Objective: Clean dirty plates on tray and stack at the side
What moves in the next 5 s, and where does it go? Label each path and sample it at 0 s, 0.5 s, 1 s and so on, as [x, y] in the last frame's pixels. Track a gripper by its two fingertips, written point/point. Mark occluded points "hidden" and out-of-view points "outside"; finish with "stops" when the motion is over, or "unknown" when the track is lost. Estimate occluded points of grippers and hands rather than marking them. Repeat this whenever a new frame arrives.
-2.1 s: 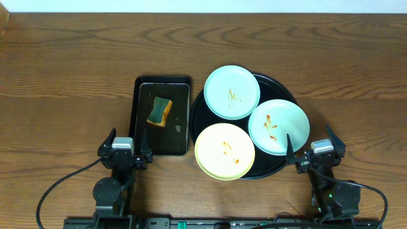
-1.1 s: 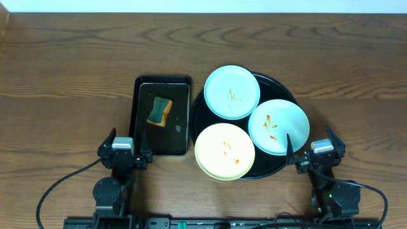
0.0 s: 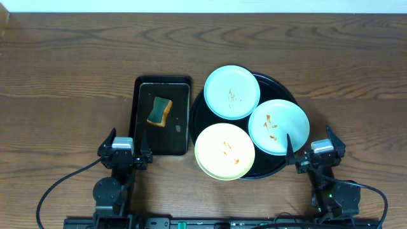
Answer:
green and orange sponge: [160, 111] [160, 111] [160, 111] [160, 111] [160, 111] [160, 111] [160, 111] [160, 111] [159, 112] [159, 109] [161, 95]
robot's left gripper: [115, 130]/[143, 131] [120, 134]/[146, 133] [120, 132]/[146, 129] [120, 123]/[147, 121] [124, 107]/[151, 104] [144, 105]/[168, 104] [150, 105]/[169, 105] [149, 106]/[164, 107] [150, 111]/[163, 111] [155, 113]/[157, 113] [159, 100]/[161, 101]
robot's right gripper: [289, 134]/[324, 127] [282, 136]/[316, 128] [281, 136]/[313, 129] [260, 133]/[284, 128] [248, 146]/[267, 145] [247, 152]/[263, 154] [245, 153]/[260, 156] stops

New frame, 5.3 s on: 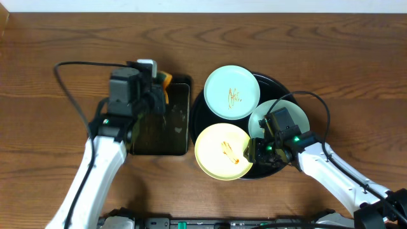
green and orange sponge: [162, 86] [157, 73] [155, 66] [155, 66] [155, 66] [161, 82] [166, 99] [167, 106] [181, 109] [221, 128] [242, 154]
robot's left gripper: [157, 87]/[158, 87] [150, 69]/[151, 69] [149, 68]/[151, 69] [149, 68]/[151, 69] [149, 68]/[151, 69] [155, 79]/[157, 79] [163, 104]/[164, 104] [163, 106]/[164, 106] [177, 108]/[178, 108] [218, 127]/[219, 128] [239, 152]/[241, 153]
robot's right gripper: [245, 154]/[260, 156] [245, 154]/[260, 156] [245, 154]/[260, 156] [245, 154]/[260, 156] [245, 154]/[260, 156] [245, 154]/[260, 156] [245, 154]/[261, 157] [245, 154]/[261, 157] [248, 154]/[260, 156] [253, 154]/[257, 155] [254, 156]/[254, 156]

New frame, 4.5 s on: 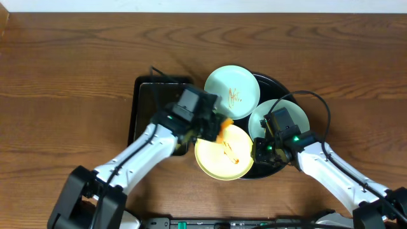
green and orange sponge: [221, 128] [242, 154] [239, 165] [228, 146] [221, 137] [227, 141] [218, 139] [209, 136] [194, 124] [176, 118] [165, 119]
yellow plate: [225, 151] [228, 154] [228, 154] [226, 153] [226, 153] [226, 153] [225, 152] [223, 151] [224, 153] [230, 148] [234, 138]
robot's left gripper: [218, 127]/[219, 128] [239, 152]/[241, 153] [240, 161]/[241, 162] [223, 145]/[224, 146] [219, 134]/[220, 134] [234, 148]/[235, 149] [242, 155]/[243, 155] [211, 135]/[212, 135] [193, 118]/[194, 118] [170, 117]/[172, 117] [156, 118]/[157, 117]
robot's right gripper: [253, 154]/[257, 155] [254, 156]/[254, 156] [254, 156]/[254, 156] [253, 156]/[253, 156] [253, 156]/[253, 156] [253, 157]/[253, 157] [254, 157]/[254, 157] [253, 157]/[253, 157] [253, 157]/[253, 157] [256, 152]/[256, 152] [274, 126]/[274, 126]

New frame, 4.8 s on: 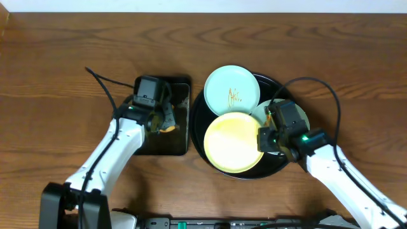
yellow plate: [234, 142] [235, 131] [236, 119] [243, 111] [250, 104] [307, 102] [346, 105] [338, 109] [333, 107] stops
robot's right gripper: [264, 136]/[264, 136] [276, 116]/[276, 116] [265, 109]/[265, 109] [264, 103]/[264, 103] [273, 101]/[273, 101] [339, 102]/[339, 102] [379, 128]/[379, 128] [365, 121]/[368, 124] [300, 120]/[313, 127] [293, 134]/[304, 138] [295, 142]/[303, 146]

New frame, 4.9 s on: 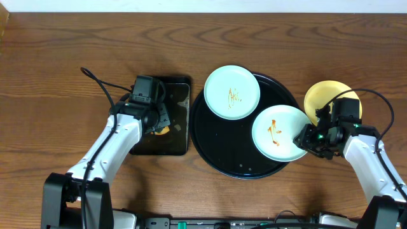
green and orange sponge: [162, 122] [162, 122] [162, 122] [164, 122] [175, 121] [194, 124] [239, 140] [253, 156] [237, 142] [235, 141] [226, 136]
light blue plate: [282, 133] [282, 133] [282, 134] [279, 135] [263, 142] [250, 147] [249, 148] [248, 146] [239, 137] stops
light blue plate: [231, 92] [231, 92] [231, 92] [231, 92] [231, 92] [231, 92] [231, 92] [232, 90] [235, 82] [238, 81] [238, 81]
robot's left gripper: [155, 120]/[157, 120] [155, 120]/[157, 120] [155, 120]/[157, 120] [155, 120]/[157, 120] [157, 121]/[159, 120] [193, 121]/[194, 121] [239, 139]/[240, 139] [250, 157]/[251, 157] [232, 139]/[233, 139] stops
robot's right gripper: [295, 141]/[303, 145] [292, 141]/[301, 146] [305, 139]/[316, 143] [304, 147]/[306, 148] [294, 148]/[294, 148] [279, 150]/[279, 150] [280, 150]/[280, 150] [281, 152]/[281, 152] [276, 149]/[284, 151] [266, 137]/[273, 138] [263, 140]/[263, 140]

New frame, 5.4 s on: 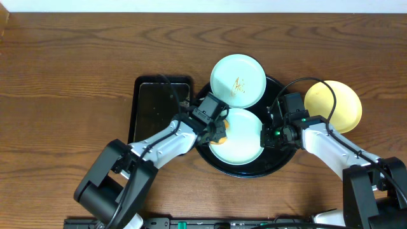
green and orange sponge: [219, 132] [228, 122] [231, 136] [211, 131] [191, 126] [170, 121] stops
light blue plate: [236, 136] [236, 136] [236, 136] [234, 138] [233, 140] [231, 141] [237, 130] [258, 115] [268, 114] [273, 105] [279, 103]
robot's left gripper: [215, 130]/[216, 130] [224, 119]/[225, 119] [227, 132]/[229, 132] [211, 123]/[213, 123] [189, 109]/[192, 110] [158, 113]/[161, 113] [159, 118]/[162, 118] [161, 115]/[163, 115] [161, 114]/[163, 114] [162, 120]/[165, 120] [163, 120]/[164, 120]
robot's right gripper: [263, 140]/[263, 140] [263, 140]/[263, 140] [263, 140]/[263, 140] [262, 140]/[262, 140] [262, 140]/[262, 140] [258, 139]/[258, 139] [263, 125]/[263, 125] [289, 111]/[289, 111] [293, 108]/[293, 108] [298, 101]/[298, 101] [305, 103]/[305, 103]

